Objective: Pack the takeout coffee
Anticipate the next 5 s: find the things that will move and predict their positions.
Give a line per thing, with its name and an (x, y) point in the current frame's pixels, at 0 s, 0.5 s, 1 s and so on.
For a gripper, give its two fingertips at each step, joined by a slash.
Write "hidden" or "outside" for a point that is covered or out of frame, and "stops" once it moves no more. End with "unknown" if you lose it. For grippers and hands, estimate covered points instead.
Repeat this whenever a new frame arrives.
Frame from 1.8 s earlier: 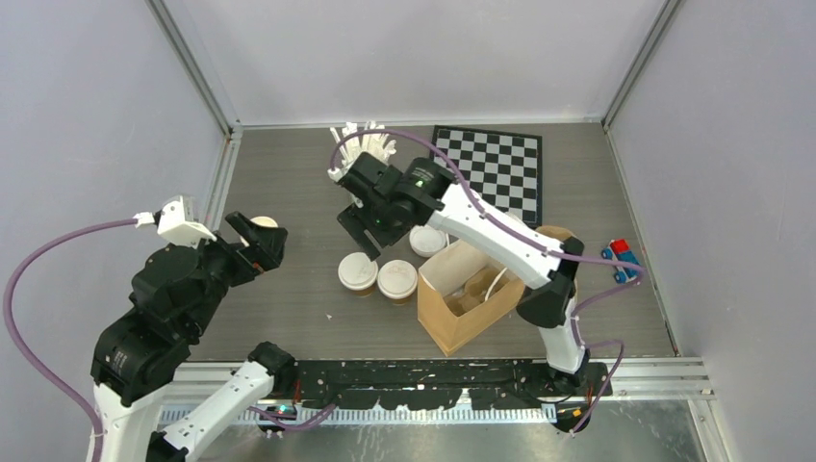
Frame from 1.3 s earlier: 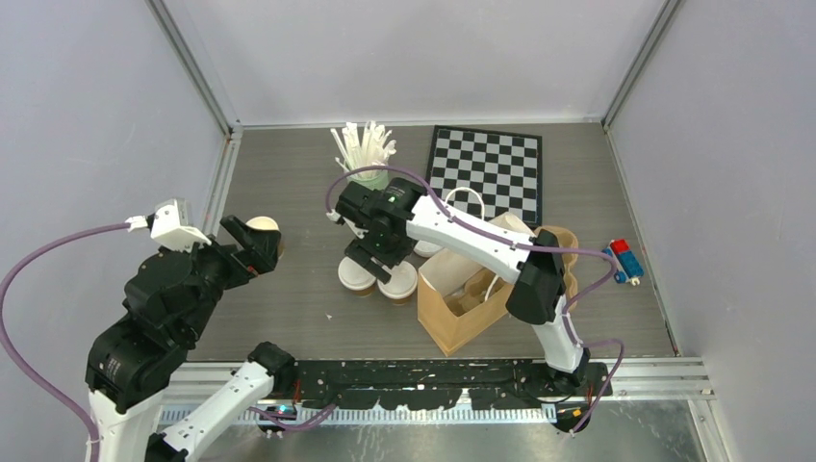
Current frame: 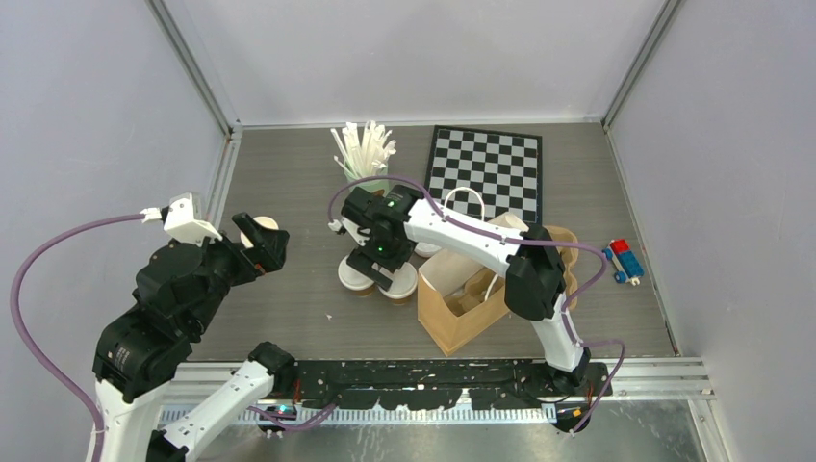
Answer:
brown coffee cup with white lid: (358, 274) (358, 274) (356, 274) (356, 274) (356, 274) (357, 274) (355, 264) (353, 252) (357, 235) (400, 216) (442, 197)
robot's left gripper: (245, 242)/(286, 229) (247, 241)/(288, 229) (252, 245)/(294, 232) (237, 238)/(277, 224) (230, 238)/(270, 224) (229, 238)/(270, 224) (228, 238)/(270, 225) (229, 238)/(271, 225) (234, 238)/(273, 224) (308, 231)/(338, 219) (379, 248)/(406, 240)
robot's right gripper: (386, 288)/(404, 261) (388, 290)/(405, 262) (381, 283)/(400, 255) (356, 268)/(377, 240) (340, 273)/(361, 245) (342, 280)/(362, 250) (346, 282)/(365, 253) (345, 276)/(363, 249) (339, 236)/(365, 211) (400, 173)/(440, 158) (459, 172)/(501, 164)

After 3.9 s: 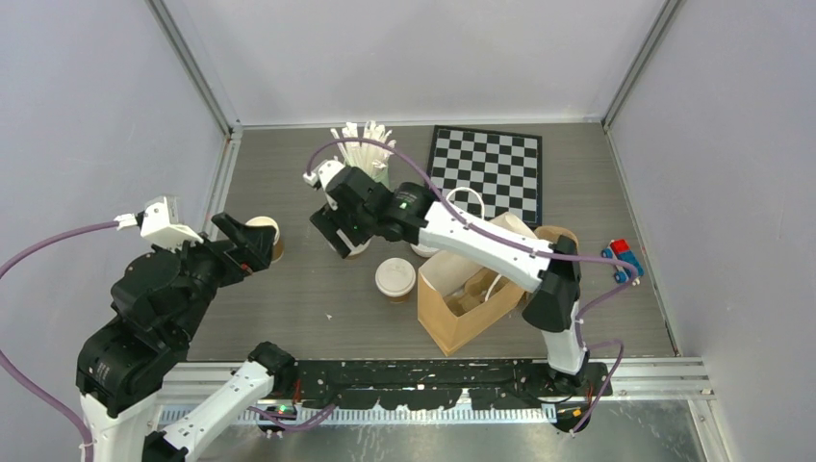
brown coffee cup with white lid: (352, 237) (394, 218) (437, 199) (479, 181) (489, 183) (498, 186) (505, 189) (511, 188) (522, 188) (530, 190) (516, 202)
brown paper bag with white handles: (478, 282) (478, 282) (478, 282) (478, 282) (478, 282) (478, 282) (478, 281) (476, 274) (474, 272) (471, 269) (463, 271)
robot's left gripper: (234, 238)/(273, 224) (293, 233)/(325, 221) (373, 246)/(400, 237) (399, 261)/(428, 257) (411, 260)/(439, 256) (414, 269)/(428, 266) (423, 259)/(423, 259) (420, 241)/(435, 242) (407, 256)/(434, 248) (424, 267)/(432, 264) (428, 257)/(429, 257)
robot's right gripper: (337, 242)/(362, 218) (390, 178)/(429, 162) (457, 170)/(499, 162) (476, 184)/(518, 175) (497, 186)/(539, 179) (501, 195)/(542, 188) (501, 194)/(542, 186) (503, 192)/(545, 184) (512, 192)/(554, 186) (525, 195)/(566, 189) (525, 197)/(567, 189)

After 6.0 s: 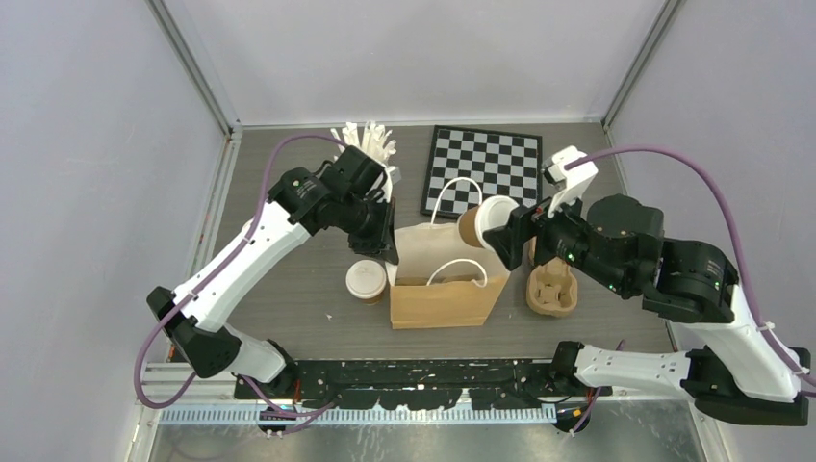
brown coffee cup with white lid: (488, 223) (477, 240) (465, 256) (453, 273) hidden hidden hidden hidden hidden hidden hidden
robot's left gripper: (396, 260)/(397, 260) (389, 251)/(402, 251) (387, 252)/(394, 251) (408, 238)/(415, 238) (384, 256)/(407, 258) (375, 272)/(400, 274) (389, 267)/(394, 268) (394, 268)/(394, 268) (386, 264)/(392, 268) (372, 272)/(387, 281) (380, 279)/(381, 280)
robot's right gripper: (483, 232)/(518, 212) (449, 257)/(478, 231) (448, 267)/(474, 239) (452, 284)/(476, 252) (449, 301)/(471, 267) (443, 312)/(465, 277) (438, 319)/(458, 283) (431, 304)/(450, 268) (435, 309)/(451, 275) (434, 309)/(449, 273) (433, 312)/(444, 276)

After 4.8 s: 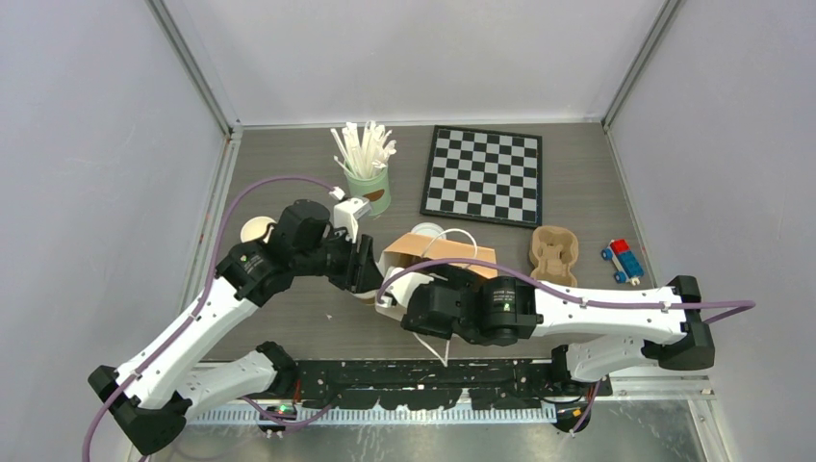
robot's left gripper: (374, 276)/(384, 281) (381, 282)/(382, 282) (386, 283)/(386, 283) (386, 284)/(387, 284) (387, 287)/(387, 287) stops
robot's right gripper: (434, 311)/(447, 275) (441, 304)/(449, 269) (442, 300)/(446, 264) (454, 298)/(458, 263) (452, 301)/(454, 266) (451, 297)/(452, 263) (452, 296)/(452, 261) (462, 299)/(461, 264) (467, 300)/(466, 266) (461, 295)/(460, 261) (465, 292)/(465, 258)

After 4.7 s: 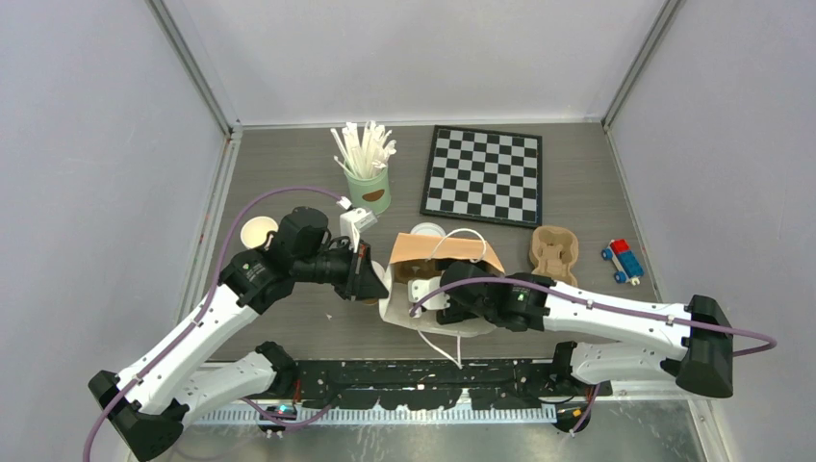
robot's right gripper: (463, 293)/(462, 260) (466, 292)/(466, 258) (469, 293)/(470, 258) (469, 296)/(469, 258) (469, 299)/(468, 260) (468, 298)/(468, 258) (462, 298)/(462, 257) (456, 299)/(458, 259) (455, 297)/(457, 259) (451, 287)/(451, 267) (459, 277)/(459, 273)

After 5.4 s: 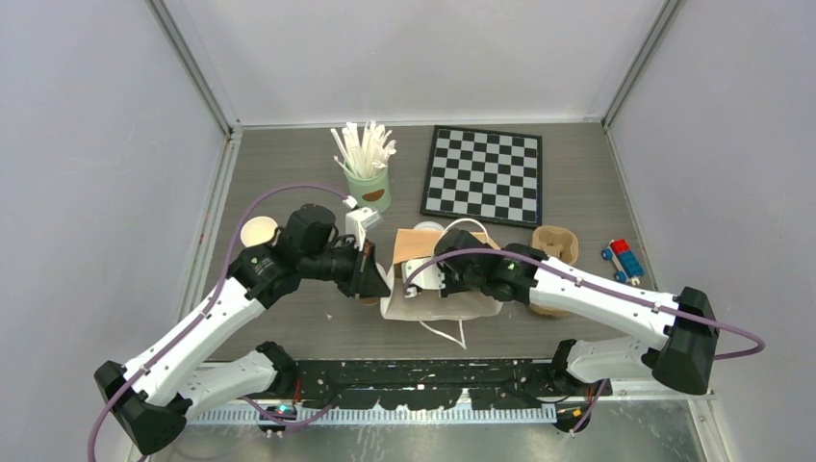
brown coffee cup with white lid: hidden hidden hidden hidden hidden hidden hidden hidden (460, 257) (465, 247) (470, 239)
brown paper bag with white handles: (444, 274) (444, 273) (441, 270) (440, 269) (441, 270) (441, 271) (439, 268) (441, 263) (448, 251) (452, 244) (455, 239)
robot's left gripper: (389, 291)/(390, 291) (389, 291)/(389, 292) (389, 291)/(389, 292) (389, 291)/(389, 292) (389, 292)/(390, 292) (390, 292)/(390, 292) (391, 291)/(391, 291) (395, 284)/(395, 284) (404, 272)/(405, 272) (419, 250)/(419, 250) (416, 241)/(425, 240)
robot's right gripper: (458, 268)/(458, 264) (462, 264)/(462, 260) (461, 257)/(461, 253) (461, 257)/(461, 253) (466, 259)/(466, 255) (456, 260)/(456, 255) (457, 259)/(457, 255) (464, 257)/(465, 249) (463, 248)/(465, 238) (473, 214)/(483, 200) (463, 208)/(489, 186)

